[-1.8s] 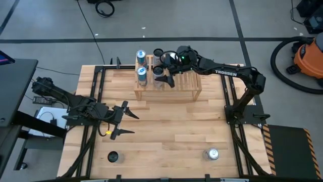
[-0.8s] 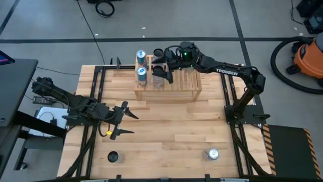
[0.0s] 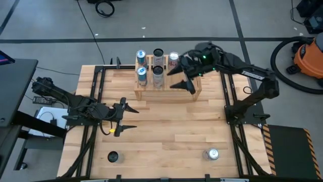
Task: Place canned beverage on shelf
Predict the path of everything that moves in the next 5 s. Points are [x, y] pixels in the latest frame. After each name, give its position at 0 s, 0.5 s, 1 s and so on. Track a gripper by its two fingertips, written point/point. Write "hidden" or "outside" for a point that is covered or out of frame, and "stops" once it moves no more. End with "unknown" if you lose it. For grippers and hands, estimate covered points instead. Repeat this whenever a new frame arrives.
silver can with red lettering: [210, 154] [210, 154] [210, 154] [210, 154] [210, 154] [210, 154] [210, 154] [209, 150] [208, 148] stops
robot's right gripper: [169, 87]/[167, 75] [170, 97]/[167, 85] [182, 128]/[179, 114] [192, 144]/[195, 131] [209, 150]/[214, 139] [214, 157]/[218, 147] [213, 160]/[216, 150] [211, 154]/[216, 144] [210, 152]/[215, 142] [208, 152]/[212, 142] [208, 151]/[212, 142]

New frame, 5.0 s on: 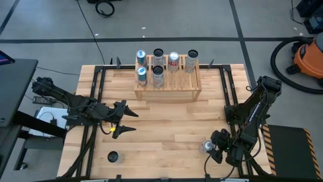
silver can with red lettering: [206, 147] [203, 144] [200, 142] [195, 137] [189, 126] [183, 108] [177, 92] [175, 86] [173, 81] stops
robot's right gripper: [208, 151]/[212, 142] [206, 151]/[210, 143] [200, 146]/[204, 138] [197, 146]/[201, 137] [188, 134]/[192, 125] [181, 112]/[185, 103] [178, 94]/[182, 86] [177, 83]/[181, 75] [174, 83]/[177, 76] [175, 79]/[179, 71] [175, 81]/[179, 73]

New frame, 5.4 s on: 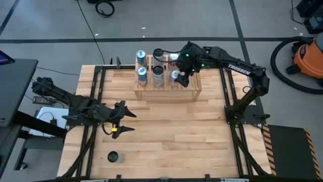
robot's right gripper: [175, 81]/[178, 73] [175, 81]/[179, 72] [174, 74]/[178, 64] [180, 81]/[182, 69] [188, 95]/[191, 81] [179, 116]/[182, 101] [175, 122]/[178, 108] [173, 123]/[176, 109] [173, 124]/[176, 110] [177, 132]/[178, 117] [179, 137]/[178, 121]

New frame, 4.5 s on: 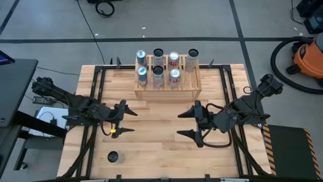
robot's left gripper: [138, 116]/[135, 130] [136, 115]/[134, 131] [137, 115]/[134, 131] [138, 118]/[134, 133] [128, 124]/[123, 139] [122, 127]/[125, 138] [118, 135]/[124, 145] [113, 144]/[121, 154] [113, 151]/[120, 160] stops
robot's right gripper: [177, 132]/[178, 117] [179, 137]/[178, 121] [180, 140]/[178, 123] [180, 140]/[178, 123] [180, 140]/[178, 123] [180, 140]/[178, 123] [180, 140]/[179, 125] [180, 143]/[178, 128] stops

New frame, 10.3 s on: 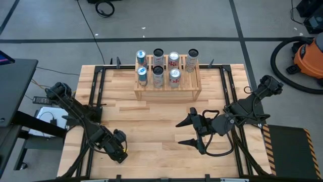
robot's left gripper: [116, 149]/[122, 156] [115, 147]/[123, 155] [113, 152]/[121, 159] [113, 156]/[121, 164] [107, 160]/[116, 167] [105, 162]/[113, 170] [107, 161]/[114, 169] [106, 160]/[113, 168] [109, 160]/[114, 166] [109, 159]/[114, 166] [112, 157]/[117, 165]

